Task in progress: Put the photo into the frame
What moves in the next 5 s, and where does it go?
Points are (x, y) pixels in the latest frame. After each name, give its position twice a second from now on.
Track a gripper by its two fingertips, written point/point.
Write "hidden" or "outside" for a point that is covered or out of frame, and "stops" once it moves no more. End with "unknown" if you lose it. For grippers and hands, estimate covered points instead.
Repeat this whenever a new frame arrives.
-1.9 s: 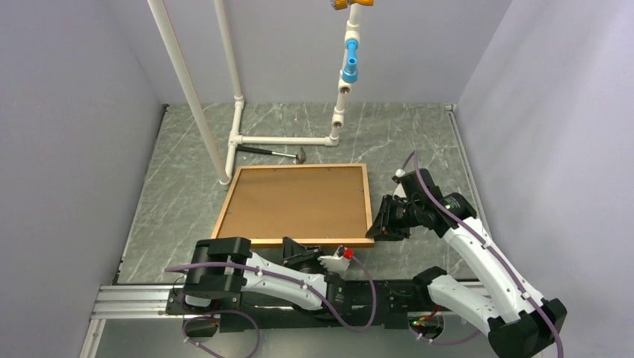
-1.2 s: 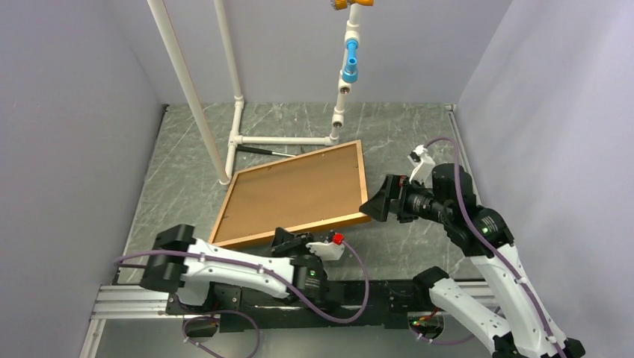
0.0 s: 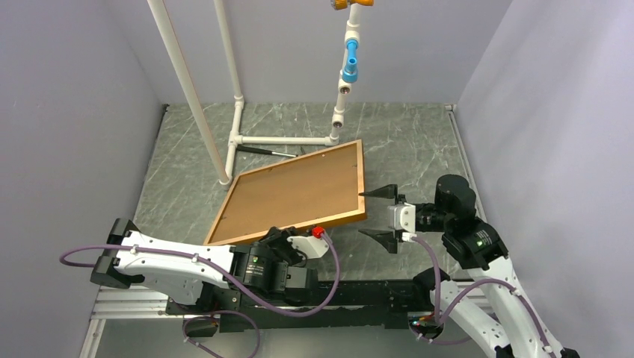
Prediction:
wooden picture frame with photo: (292, 192) (295, 195) (293, 197) (292, 204) (288, 216) (283, 218) (284, 217) (293, 220) (299, 218) stops
robot's left gripper: (276, 230)/(279, 235) (280, 232)/(283, 237) (276, 227)/(280, 232) (279, 211)/(308, 237) (266, 199)/(300, 224) (255, 188)/(290, 211) (274, 199)/(307, 223) (267, 204)/(298, 221) (252, 218)/(282, 228) (246, 221)/(277, 228) (246, 221)/(276, 228)
robot's right gripper: (358, 229)/(358, 195) (350, 222)/(350, 201) (348, 216)/(347, 205) (351, 223)/(351, 214) (355, 226)/(354, 217) (351, 217)/(350, 208) (351, 200)/(351, 195) (360, 200)/(363, 198) (369, 205)/(376, 204) (366, 210)/(373, 211) (365, 212)/(372, 213)

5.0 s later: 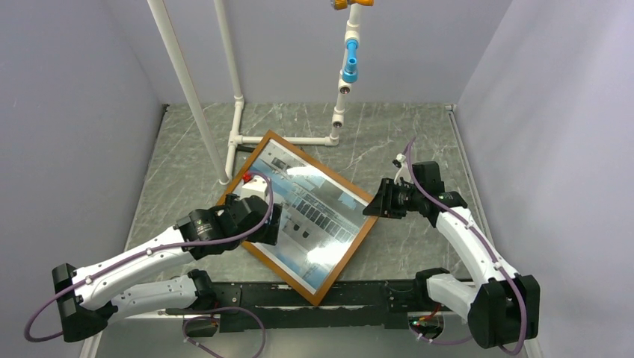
wooden picture frame with photo: (301, 218) (300, 220) (298, 222) (298, 222) (298, 222) (297, 221) (305, 220) (311, 224) (322, 229) (335, 229) (352, 223)
black-handled hammer: (272, 153) (272, 153) (272, 153) (272, 153) (272, 153) (272, 153) (272, 153) (272, 153) (272, 153) (293, 169) hidden
robot's left gripper: (246, 222)/(276, 228) (243, 222)/(274, 228) (238, 238)/(268, 239) (236, 260)/(263, 251) (249, 251)/(266, 239) (252, 249)/(261, 242) (259, 249)/(271, 243) (261, 244)/(276, 241) (268, 234)/(284, 233) (288, 216)/(304, 217) (312, 189)/(329, 190)
robot's right gripper: (365, 211)/(372, 213) (364, 218)/(382, 223) (362, 211)/(384, 218) (355, 196)/(377, 203) (344, 202)/(359, 204) (353, 210)/(362, 211) (361, 212)/(369, 213) (366, 236)/(374, 239) (367, 263)/(376, 267) (366, 276)/(377, 282) (359, 278)/(370, 286)

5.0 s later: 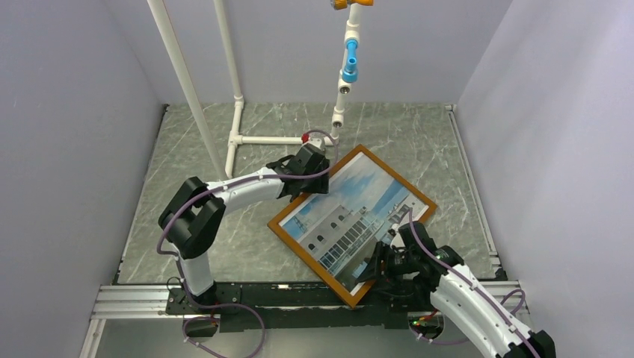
wooden picture frame with photo: (354, 222) (339, 224) (327, 225) (324, 225) (324, 225) (324, 225) (334, 235) (345, 238) (353, 241) (350, 241) (340, 226)
black-handled hammer: hidden hidden (306, 172) (306, 172) (306, 172) (306, 172) (306, 172) (306, 172) (306, 172) (305, 172) (293, 167)
robot's left gripper: (313, 188)/(330, 189) (294, 193)/(320, 197) (271, 215)/(300, 218) (254, 251)/(282, 247) (256, 270)/(280, 261) (267, 265)/(291, 255) (265, 264)/(288, 259) (273, 267)/(297, 267) (281, 265)/(307, 266) (279, 261)/(306, 258) (269, 235)/(295, 233)
robot's right gripper: (358, 278)/(369, 286) (342, 281)/(358, 289) (321, 268)/(338, 271) (330, 225)/(351, 228) (352, 177)/(374, 184) (352, 172)/(373, 177) (363, 191)/(384, 196) (379, 196)/(403, 202) (391, 202)/(415, 212) (387, 202)/(410, 213) (380, 200)/(401, 210)

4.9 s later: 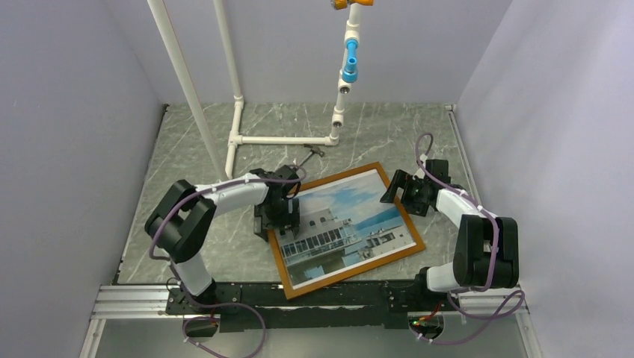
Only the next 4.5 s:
wooden picture frame with photo: (341, 227) (333, 217) (329, 218) (321, 221) stops
black-handled hammer: (294, 168) (286, 160) stops
robot's left gripper: (270, 239)/(296, 237) (265, 216)/(290, 218) (262, 207)/(287, 211) (280, 193)/(309, 197) (255, 206)/(281, 212) (221, 215)/(248, 214) (206, 202)/(238, 201) (202, 192)/(232, 193) (194, 179)/(223, 180) (195, 179)/(224, 179)
robot's right gripper: (380, 200)/(402, 210) (374, 208)/(397, 215) (370, 218)/(394, 225) (365, 211)/(390, 217) (367, 205)/(391, 211) (369, 205)/(393, 208) (386, 192)/(414, 192) (399, 194)/(427, 196) (402, 187)/(429, 189) (400, 171)/(427, 172)

